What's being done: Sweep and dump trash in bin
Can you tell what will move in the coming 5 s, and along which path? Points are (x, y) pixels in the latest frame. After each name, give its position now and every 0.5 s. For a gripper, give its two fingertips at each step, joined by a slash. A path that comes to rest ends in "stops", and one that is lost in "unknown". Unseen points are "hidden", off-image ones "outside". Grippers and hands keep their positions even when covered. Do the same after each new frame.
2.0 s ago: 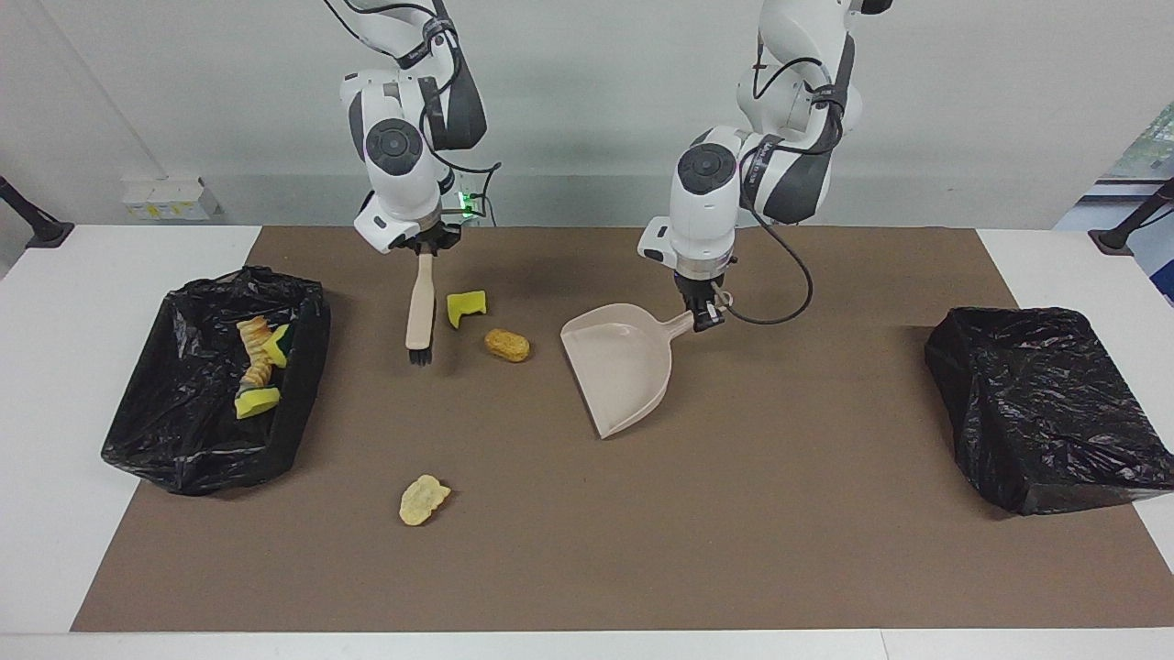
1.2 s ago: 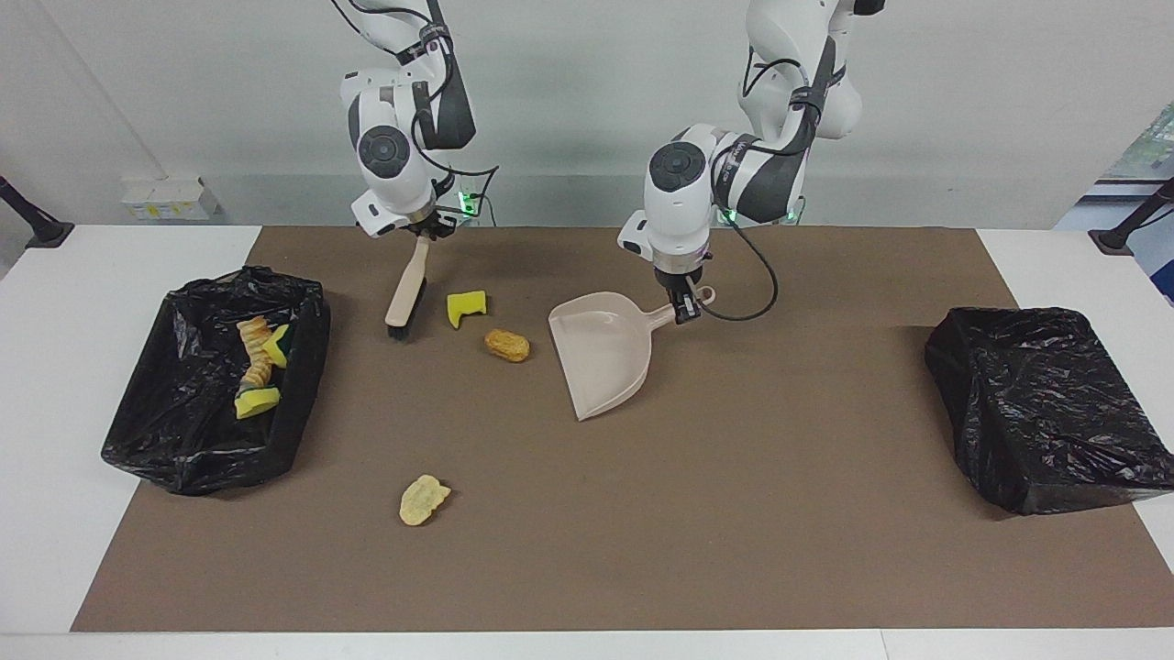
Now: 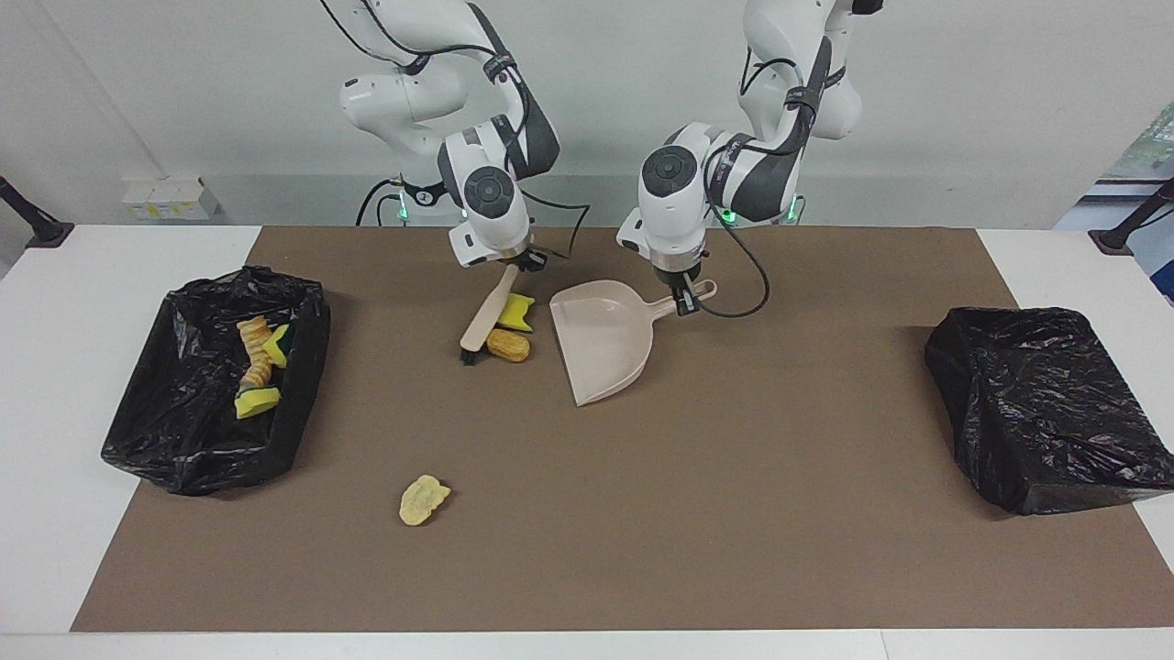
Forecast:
beige hand brush: (490, 312) (536, 319) (585, 316) (581, 311) (522, 333) (419, 384) (385, 453) (403, 475) (472, 433) (530, 389) (516, 373)
beige dustpan: (609, 337) (611, 336) (608, 343) (609, 369) (610, 380) (600, 385) (598, 379) (598, 379) (598, 379) (598, 379) (618, 379)
yellow and green sponge piece: (516, 312) (551, 321) (581, 327) (587, 357) (585, 369) (578, 372) (576, 363) (576, 363) (576, 363) (576, 362) (595, 360)
golden brown nugget: (508, 345) (551, 354) (603, 374) (626, 399) (631, 410) (620, 416) (613, 411) (613, 411) (613, 411) (613, 411) (630, 413)
pale yellow pastry piece: (424, 499) (424, 499) (424, 499) (424, 499) (424, 499) (424, 499) (424, 499) (433, 495) (504, 454) (570, 408) (606, 393)
robot's left gripper: (678, 299)/(683, 313) (680, 298)/(686, 312) (676, 307)/(682, 321) (673, 317)/(682, 329) (668, 322)/(679, 333) (663, 331)/(673, 343) stops
robot's right gripper: (515, 264)/(527, 269) (561, 267)/(573, 271) (574, 268)/(586, 265) (559, 260)/(572, 256) (505, 278)/(519, 274) (406, 331)/(421, 329) (360, 394)/(376, 391) (372, 416)/(387, 413) (440, 382)/(454, 378) (494, 345)/(505, 338) (501, 329)/(513, 322)

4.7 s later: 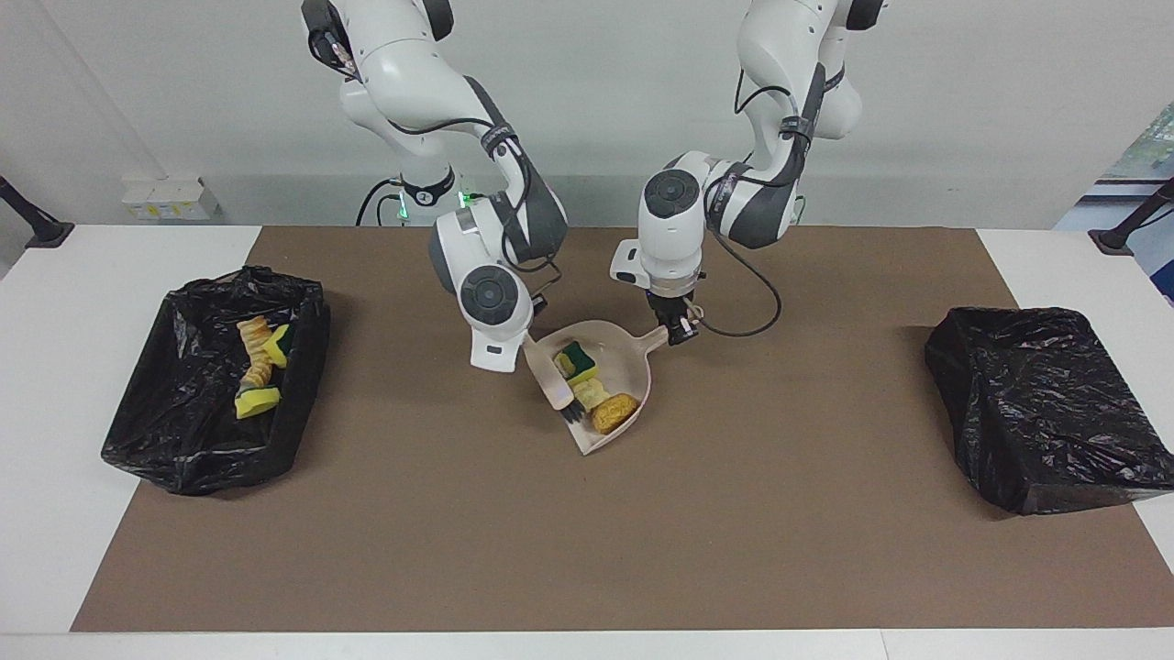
beige hand brush: (548, 374) (499, 373) (490, 357) (541, 320) (615, 279) (632, 261) (630, 264) (629, 259) stops
beige dustpan: (598, 379) (629, 379) (693, 377) (810, 369) (995, 361) (1101, 358) (1133, 342) (1117, 324) (997, 357) (795, 416) (707, 424)
yellow and green sponge piece: (576, 361) (606, 360) (667, 356) (779, 347) (949, 343) (1039, 343) (993, 340) (985, 339) hidden (985, 339) (985, 339)
golden brown nugget: (613, 411) (639, 414) (703, 413) (826, 406) (1024, 397) (1106, 394) (1061, 399) stops
pale yellow pastry piece: (591, 392) (613, 393) (674, 391) (793, 384) (983, 376) (1050, 378) (1003, 378) (996, 378) hidden (996, 378) (996, 378)
robot's left gripper: (664, 331)/(673, 343) (685, 340)/(692, 353) (783, 338)/(791, 352) (926, 323)/(938, 337) (1078, 297)/(1097, 309) outside outside outside (1003, 320)/(1019, 334) (804, 350)/(821, 358) (680, 339)/(698, 343)
robot's right gripper: (508, 332)/(519, 324) (483, 326)/(496, 321) (483, 297)/(498, 296) (556, 253)/(570, 253) (611, 227)/(624, 227) (618, 213)/(630, 213) (617, 220)/(629, 220) (602, 217)/(641, 217) (576, 237)/(622, 237) (506, 264)/(556, 258) (418, 272)/(473, 260)

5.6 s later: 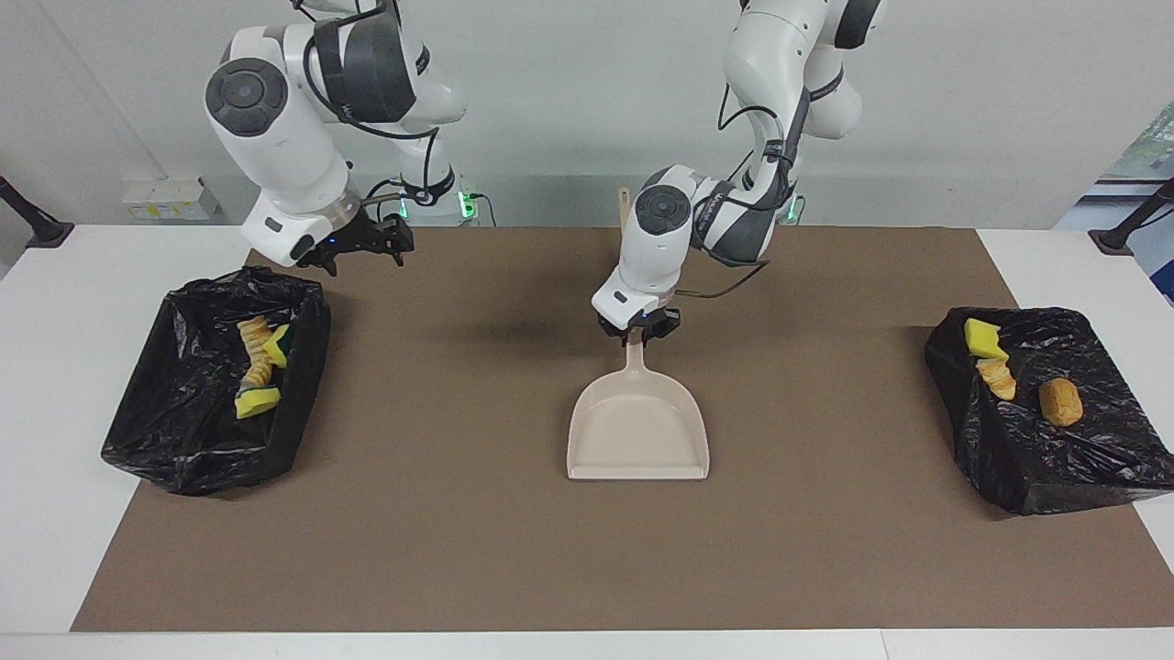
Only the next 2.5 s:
robot's left gripper: (624, 344)/(641, 345) (627, 347)/(671, 346) (729, 326)/(779, 322) (830, 281)/(884, 284) (887, 223)/(951, 228) (907, 226)/(974, 231)
robot's right gripper: (339, 270)/(400, 261) (293, 276)/(357, 271) (260, 261)/(328, 259) (262, 241)/(330, 238) (266, 242)/(333, 239) (252, 224)/(319, 222)

